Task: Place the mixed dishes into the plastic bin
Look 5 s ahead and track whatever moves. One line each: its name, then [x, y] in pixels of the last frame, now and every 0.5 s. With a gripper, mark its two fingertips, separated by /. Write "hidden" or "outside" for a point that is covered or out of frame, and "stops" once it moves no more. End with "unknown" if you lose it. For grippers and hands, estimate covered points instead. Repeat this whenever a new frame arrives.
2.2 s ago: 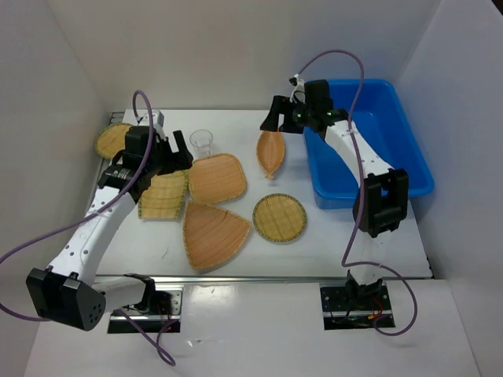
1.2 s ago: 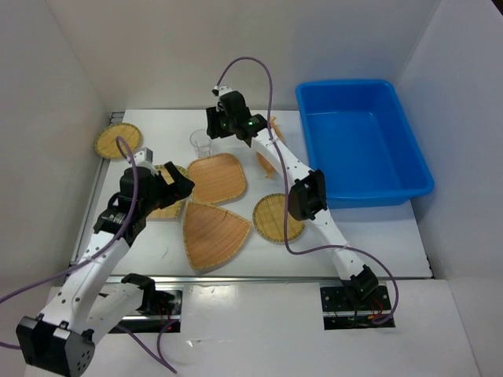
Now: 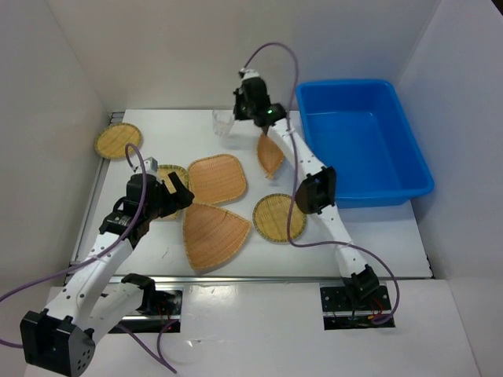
clear plastic cup: [223, 123] [292, 89] [320, 105] [325, 118] [331, 120] stops
robot's left gripper: [169, 203]/[192, 194] [171, 198]/[194, 189] [173, 200]/[196, 190] [175, 200]/[197, 190] [174, 197]/[197, 189] [175, 191]/[198, 182] [172, 191]/[195, 183] [171, 188]/[194, 180] [171, 188]/[194, 180] [168, 188]/[192, 180] [167, 190]/[190, 182]
robot's right gripper: [236, 111]/[236, 111] [335, 48]/[335, 48] [332, 100]/[332, 100] [340, 109]/[340, 109] [334, 101]/[338, 103] [258, 116]/[267, 115] [246, 202]/[254, 199] [243, 213]/[251, 209] [231, 221]/[238, 217] [231, 225]/[231, 225] [230, 220]/[230, 220]

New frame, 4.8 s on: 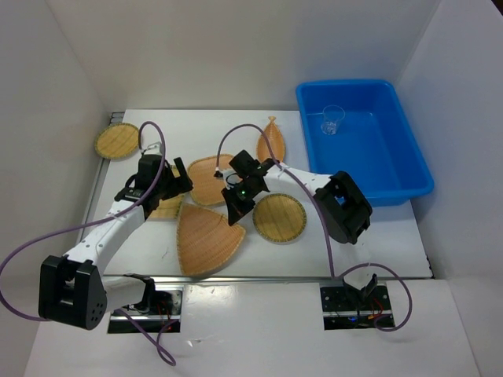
orange fan-shaped woven tray: [206, 239] [212, 226] [228, 200] [237, 177] [250, 151] [321, 116] [356, 119] [363, 135] [354, 144] [343, 137] [344, 142]
robot's right gripper: [231, 223]/[231, 223] [232, 211]/[232, 211] [253, 182]/[253, 182] [254, 168]/[254, 168] [275, 142]/[275, 142] [351, 117]/[351, 117] [389, 120]/[389, 120] [388, 142]/[388, 142] [371, 146]/[371, 146] [365, 144]/[367, 146] [365, 146]/[375, 151]

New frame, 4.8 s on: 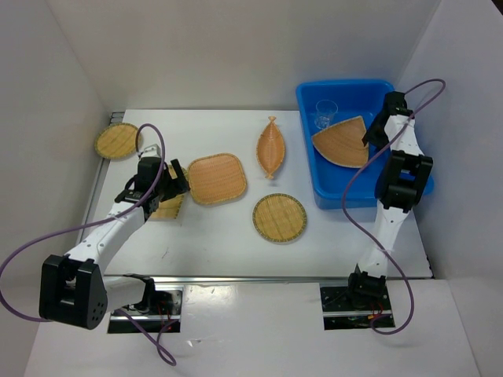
orange square woven tray: [217, 178] [217, 178] [217, 178] [217, 178] [204, 179] [214, 163] [299, 99] [348, 120] [347, 133] [342, 141] [342, 143]
green-rimmed scoop-shaped bamboo tray: [163, 192] [163, 192] [163, 192] [163, 192] [150, 195] stops
robot's right gripper: [366, 146]/[375, 151] [294, 123]/[310, 124] [243, 168]/[256, 167] [237, 181]/[245, 182] [229, 181]/[229, 181] [231, 159]/[232, 159] [337, 93]/[338, 93] [379, 116]/[381, 117] [363, 135]/[364, 136] [362, 145]/[367, 148] [368, 127]/[382, 136]

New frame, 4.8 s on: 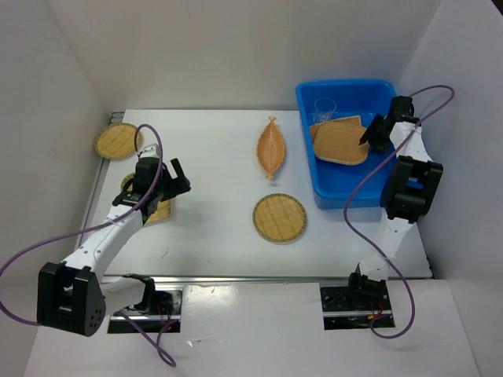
green-rimmed scoop-shaped bamboo tray: [147, 196] [147, 196] [147, 196] [147, 196] [147, 196] [147, 196] [164, 190] [193, 180] [200, 177] [202, 180] [245, 139]
robot's left gripper: [164, 190]/[188, 182] [165, 191]/[189, 183] [157, 170]/[181, 164] [129, 179]/[153, 172] [95, 195]/[95, 195] [115, 202]/[115, 202] [133, 197]/[133, 197] [173, 186]/[173, 186] [172, 187]/[172, 187] [170, 191]/[170, 191] [155, 195]/[175, 182]
robot's right gripper: [361, 144]/[371, 151] [368, 115]/[384, 125] [266, 136]/[283, 136] [252, 150]/[265, 150] [225, 188]/[231, 187] [227, 180]/[233, 179] [224, 183]/[234, 181] [218, 180]/[226, 179] [213, 169]/[222, 168] [210, 171]/[210, 171] [224, 154]/[224, 154]

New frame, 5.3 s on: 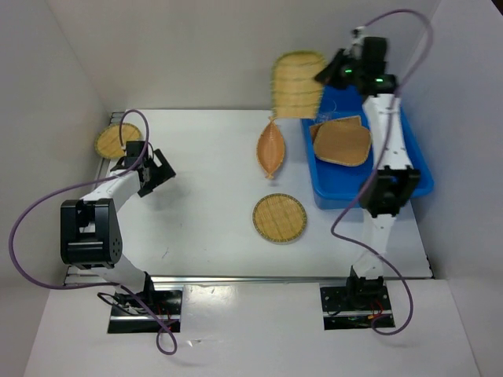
green-rimmed scoop-shaped bamboo tray: [298, 85] [342, 123] [345, 136] [339, 139] stops
small round bamboo plate: [118, 141] [118, 141] [118, 141] [118, 141] [118, 141] [118, 141] [120, 141] [123, 141] [158, 142] [195, 143] [208, 145]
robot's left gripper: [153, 189]/[173, 176] [154, 185]/[174, 172] [152, 183]/[173, 171] [146, 173]/[167, 160] [121, 149]/[123, 148] [120, 138]/[120, 138] [125, 139]/[125, 139] [134, 143]/[134, 143] [175, 142]/[175, 142] [212, 151]/[212, 151] [219, 157]/[219, 157]
robot's right gripper: [313, 80]/[313, 80] [373, 120]/[373, 121] [365, 128]/[368, 130] [375, 117]/[385, 124] [333, 103]/[337, 105] [311, 131]/[314, 131] [311, 132]/[313, 133] [310, 129]/[312, 130] [308, 129]/[310, 130] [305, 128]/[308, 129] [265, 134]/[272, 136]

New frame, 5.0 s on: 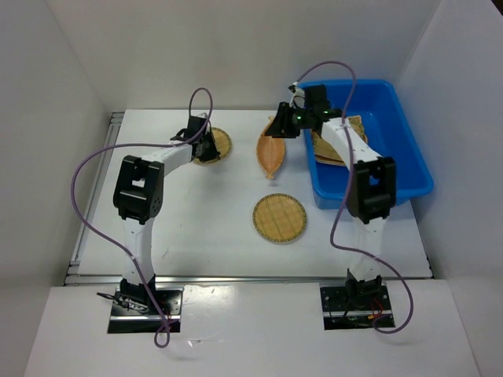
robot's left gripper: [219, 157]/[219, 157] [214, 148]/[214, 148] [204, 151]/[204, 151] [193, 153]/[193, 153] [191, 158]/[191, 158] [191, 158]/[191, 158] [190, 159]/[190, 159] [190, 160]/[190, 160] [188, 163]/[188, 163] [186, 164]/[186, 164] [185, 169]/[185, 169]
robot's right gripper: [265, 134]/[272, 136] [230, 137]/[238, 138] [229, 151]/[237, 152] [224, 146]/[230, 147] [226, 141]/[231, 143] [227, 141]/[233, 143] [229, 145]/[235, 147] [223, 153]/[228, 155] [221, 157]/[222, 158] [220, 152]/[220, 153] [257, 113]/[258, 113]

